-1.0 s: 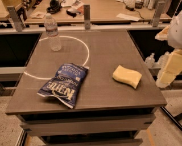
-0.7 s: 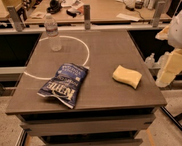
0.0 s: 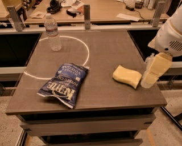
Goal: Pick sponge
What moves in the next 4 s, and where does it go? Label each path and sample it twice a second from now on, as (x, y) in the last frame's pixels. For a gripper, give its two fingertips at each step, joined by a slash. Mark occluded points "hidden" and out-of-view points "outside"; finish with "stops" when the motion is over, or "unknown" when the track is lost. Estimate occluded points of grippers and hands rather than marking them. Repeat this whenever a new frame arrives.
yellow sponge: (127, 76) (127, 76) (127, 76) (127, 76) (127, 76) (127, 76) (128, 75) (129, 72) (129, 63)
robot gripper: (145, 86)/(149, 46) (134, 88)/(141, 51) (127, 88)/(135, 54) (121, 89)/(130, 56) (120, 89)/(130, 59) (122, 85)/(129, 62) (124, 81)/(129, 67) (125, 76)/(130, 64) (124, 67)/(130, 56)

